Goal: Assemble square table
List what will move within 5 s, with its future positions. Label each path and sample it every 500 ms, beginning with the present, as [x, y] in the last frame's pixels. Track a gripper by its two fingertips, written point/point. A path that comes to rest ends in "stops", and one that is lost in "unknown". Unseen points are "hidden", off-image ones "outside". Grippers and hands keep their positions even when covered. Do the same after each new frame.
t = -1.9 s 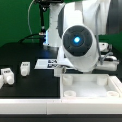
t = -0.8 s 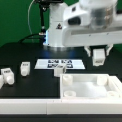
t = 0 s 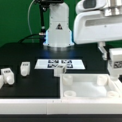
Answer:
white table leg: [116, 64] [119, 67] [114, 72] [115, 76] [116, 78] [116, 80] [116, 81] [116, 81] [115, 81] stops
gripper: [110, 59]/[121, 58] [113, 62]/outside [109, 67]/[120, 66] [110, 70]/[120, 69] [110, 74]/[120, 73] [109, 76]/[119, 76] [104, 76]/outside [105, 74]/outside [103, 76]/outside [109, 75]/[120, 76] [112, 75]/[121, 77]

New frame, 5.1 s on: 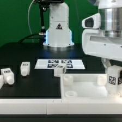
gripper: [112, 75]/[121, 77] [114, 75]/[120, 78] [109, 74]/outside [105, 76]/outside [109, 76]/outside [111, 76]/outside [110, 76]/[116, 78] [109, 74]/outside [107, 75]/outside [112, 76]/outside [113, 75]/outside

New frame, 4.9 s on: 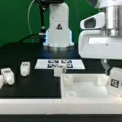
gripper: [112, 76]/outside [116, 75]/outside [107, 74]/outside [106, 75]/outside [109, 75]/outside [111, 74]/outside [113, 74]/[121, 76] [105, 75]/outside [103, 77]/outside [110, 76]/[121, 76] [110, 75]/[121, 77]

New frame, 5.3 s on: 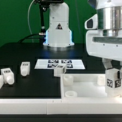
gripper: [112, 75]/[120, 77] [115, 75]/[120, 78] [112, 75]/outside [106, 76]/outside [107, 77]/outside [110, 77]/[121, 78] [111, 76]/[116, 78] [113, 75]/[114, 78] [113, 74]/outside [105, 75]/outside [104, 78]/outside

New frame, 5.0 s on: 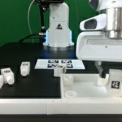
white table leg: [115, 83] [112, 83] stops
white square tabletop: [91, 87] [90, 86] stops
gripper: [104, 78]/outside [108, 78]/[120, 80] [106, 78]/[119, 80] [100, 73]/outside [97, 63]/outside [75, 57]/[100, 58] [66, 57]/[91, 56] [56, 57]/[79, 55] [53, 57]/[73, 56] [51, 57]/[70, 58] [48, 60]/[66, 62]

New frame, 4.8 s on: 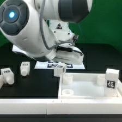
white table leg: [60, 70] [60, 70] [60, 70] [60, 70] [60, 70] [60, 69] [62, 59] [68, 49] [68, 55] [68, 61] [68, 68]
gripper: [48, 59]/[65, 62] [51, 64]/[69, 64] [50, 62]/[67, 64] [52, 61]/[69, 63] [51, 66]/[67, 69] [54, 67]/[64, 68] [58, 55]/[66, 55] [65, 46]/[74, 46] [67, 45]/[77, 44] [63, 51]/[73, 51] [63, 64]/[73, 64]

